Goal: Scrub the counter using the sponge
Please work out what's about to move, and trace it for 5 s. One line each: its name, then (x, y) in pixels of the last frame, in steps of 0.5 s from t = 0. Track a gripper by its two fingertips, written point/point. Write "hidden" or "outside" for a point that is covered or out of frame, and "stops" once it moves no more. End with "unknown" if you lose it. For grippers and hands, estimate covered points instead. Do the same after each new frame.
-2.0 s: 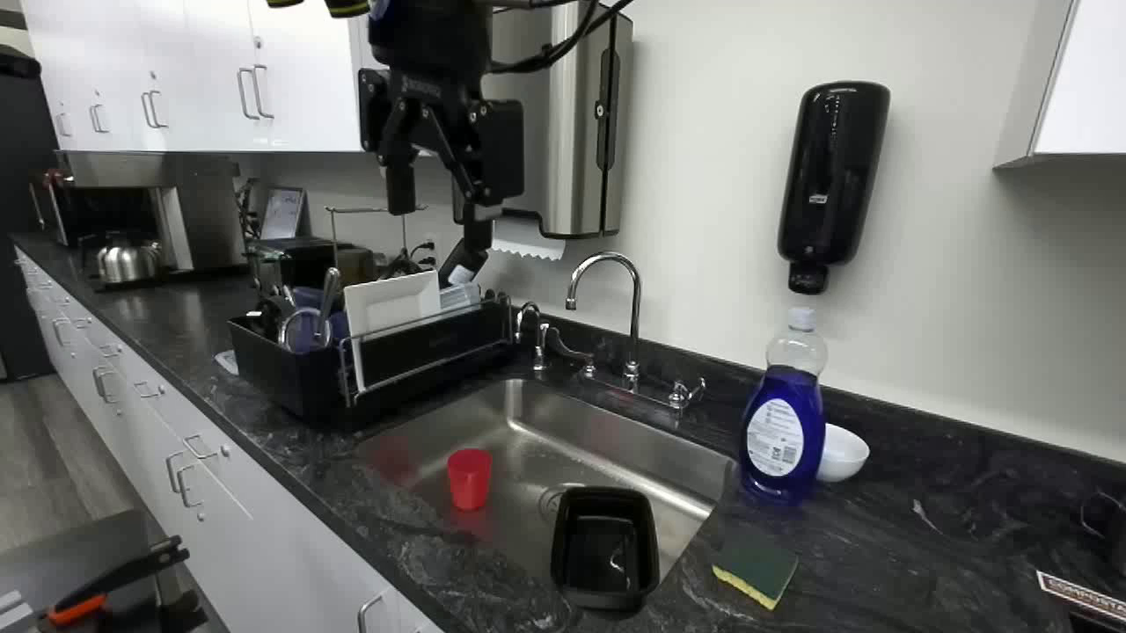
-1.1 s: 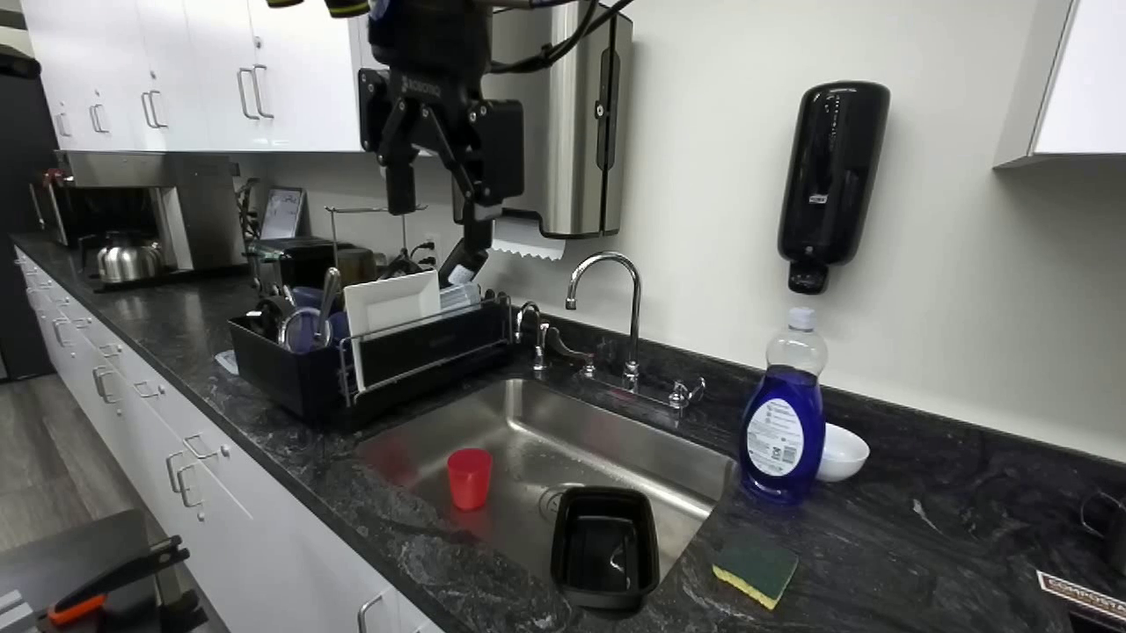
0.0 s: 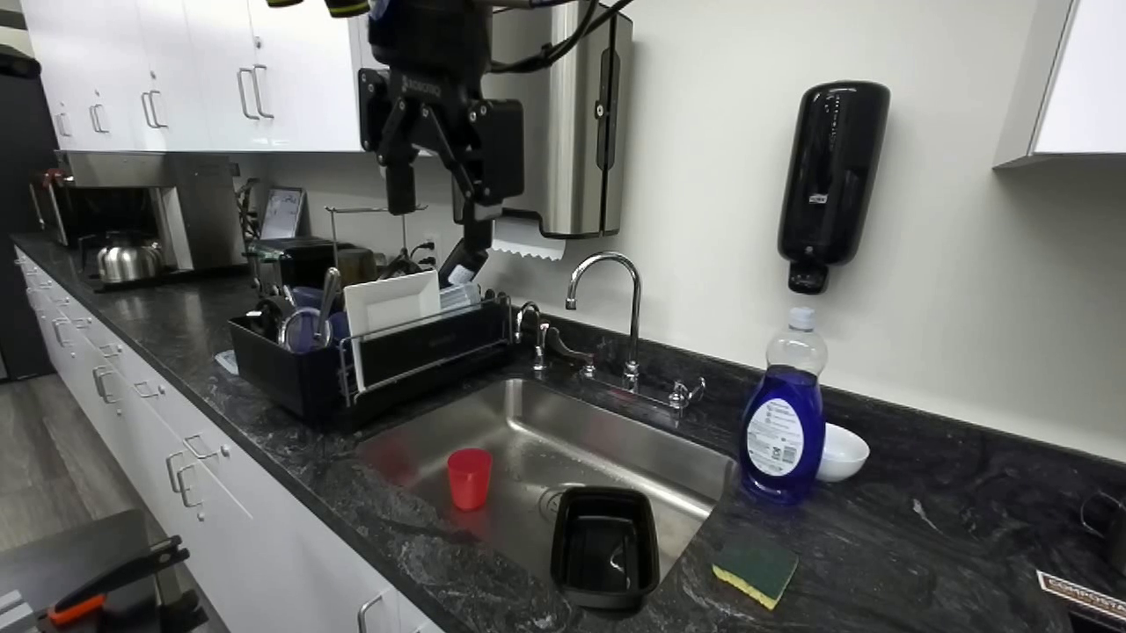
gripper: (480, 246)/(408, 214) (480, 247)/(408, 215) (524, 299)/(454, 269) (588, 350)/(514, 320) (646, 405)/(570, 366) (694, 454)/(616, 410) (694, 449)/(616, 405) (691, 458)/(615, 412) (714, 507)/(638, 457) (739, 540)/(674, 498) (748, 544)/(722, 529)

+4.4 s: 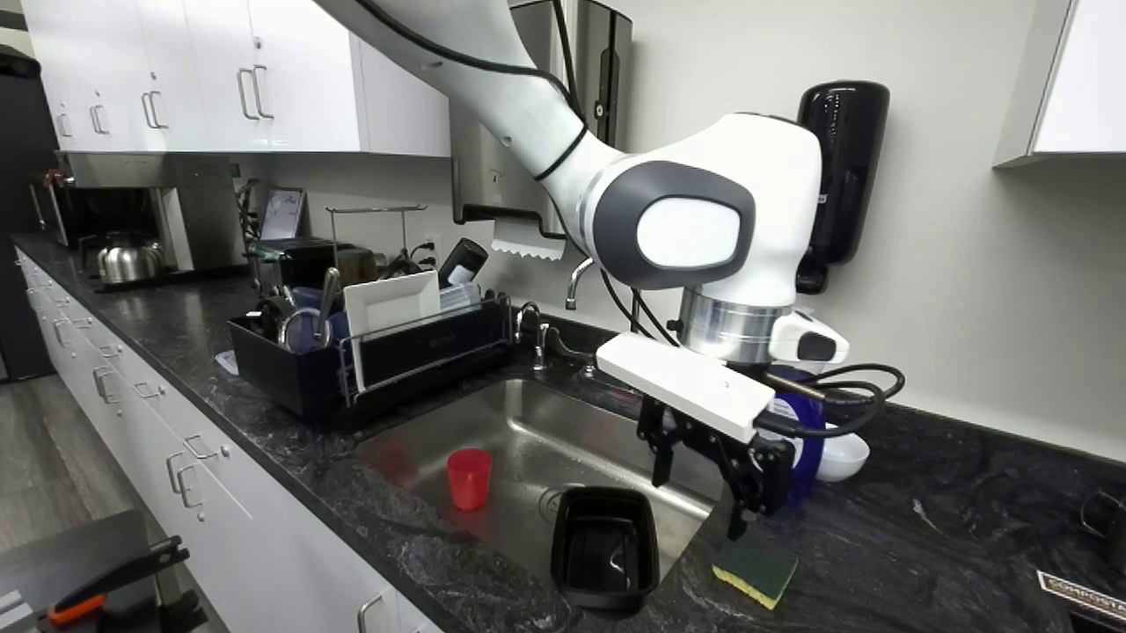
green and yellow sponge: (755, 570) (755, 570) (755, 570) (755, 570) (755, 570) (768, 578) (790, 591) (815, 608) (776, 627) (723, 629) (711, 610)
gripper: (737, 535)/(664, 487) (746, 547)/(712, 527) (744, 537)/(743, 537) (752, 547)/(752, 547) (755, 561)/(754, 560) (753, 563)/(753, 563) (786, 583)/(785, 582) (818, 612)/(817, 611) (774, 623)/(773, 622) outside (705, 575)/(704, 574)

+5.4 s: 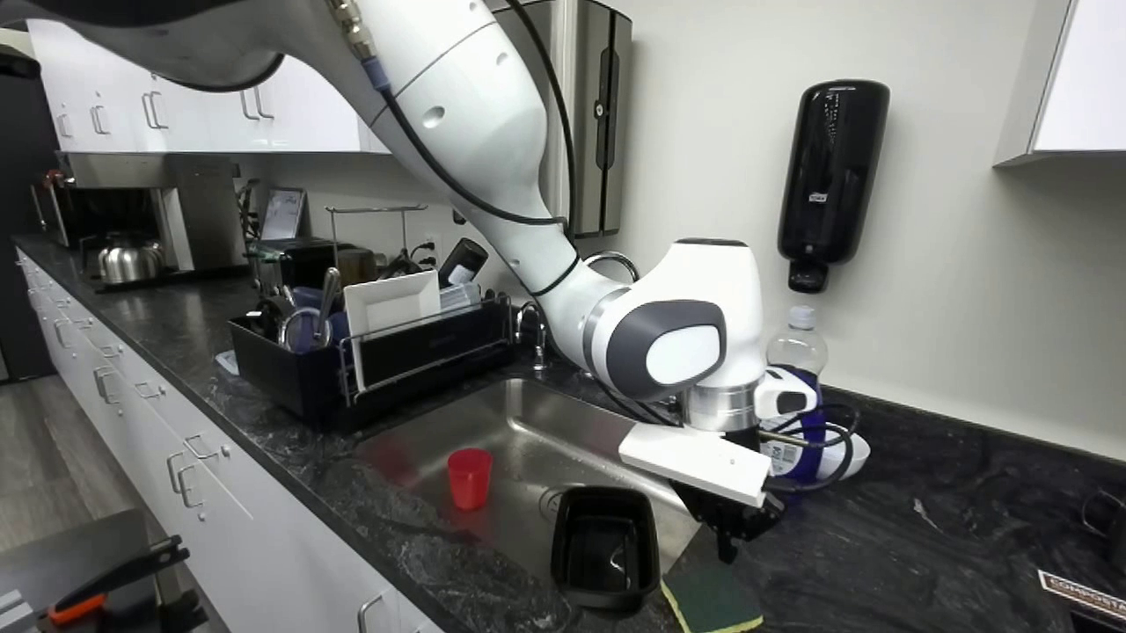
green and yellow sponge: (711, 600) (711, 600) (711, 600) (711, 600) (711, 600) (712, 600) (719, 600) (727, 604) (741, 605) (767, 605) (746, 578)
gripper: (729, 557)/(729, 556) (751, 549)/(750, 549) (732, 578)/(731, 578) (691, 594)/(690, 593) (686, 597)/(685, 596) (685, 608)/(685, 608) (695, 599)/(694, 599) (714, 596)/(713, 595) (751, 600)/(750, 600) (780, 607)/(779, 607) (755, 575)/(754, 575)

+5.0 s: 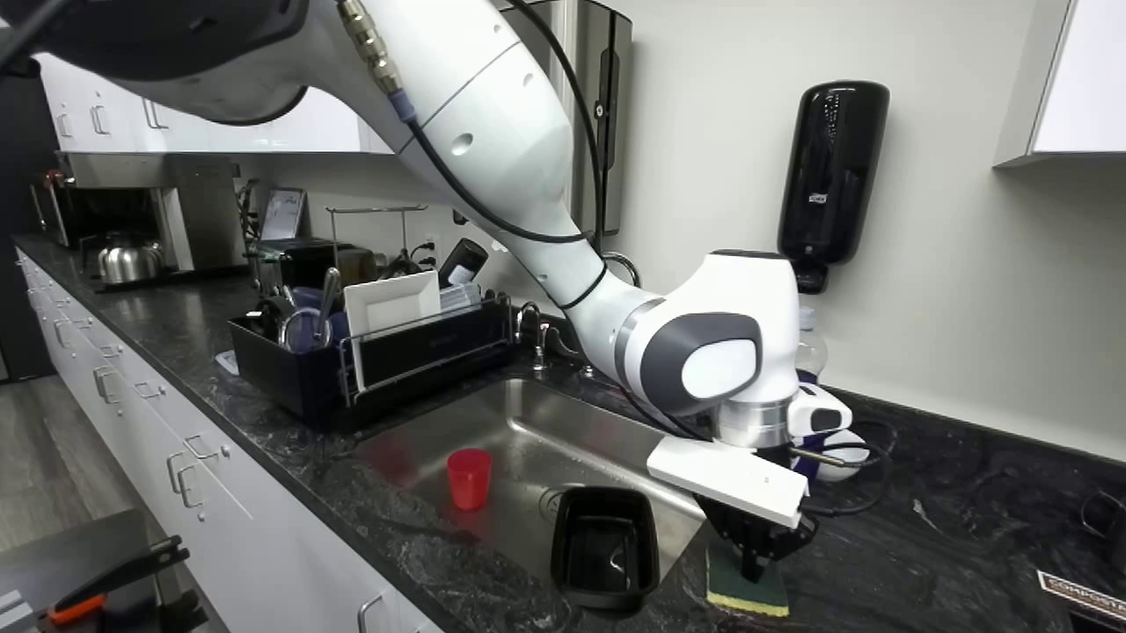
green and yellow sponge: (746, 578) (757, 593) (768, 607) (776, 619) (750, 587) (731, 562) (748, 582) (786, 625) (776, 610) (746, 579) (729, 609)
gripper: (755, 575)/(754, 575) (733, 554)/(732, 553) (761, 587)/(760, 586) (788, 623)/(788, 622) (763, 589)/(762, 589) (736, 555)/(735, 554) (753, 576)/(753, 576) outside (788, 611)/(787, 610) (754, 572)/(753, 572) (737, 611)/(736, 610)

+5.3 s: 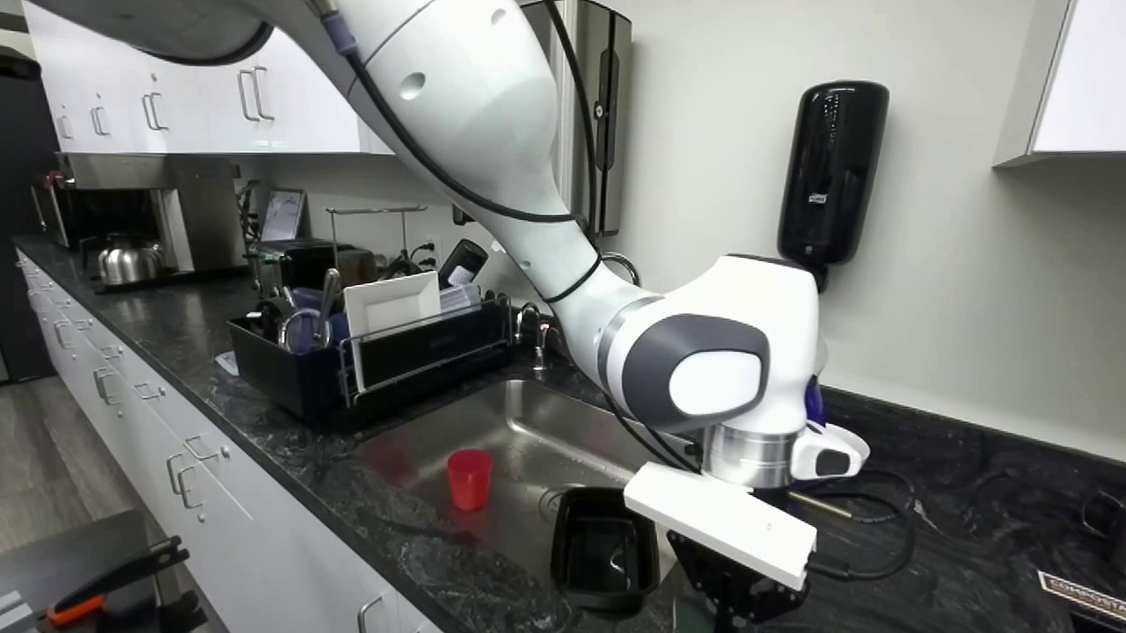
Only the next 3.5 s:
gripper: outside outside (794, 572)/(793, 571) (766, 532)/(746, 521) (753, 514)/(689, 481) (707, 507)/(634, 466) (677, 509)/(607, 469) (678, 509)/(608, 469)

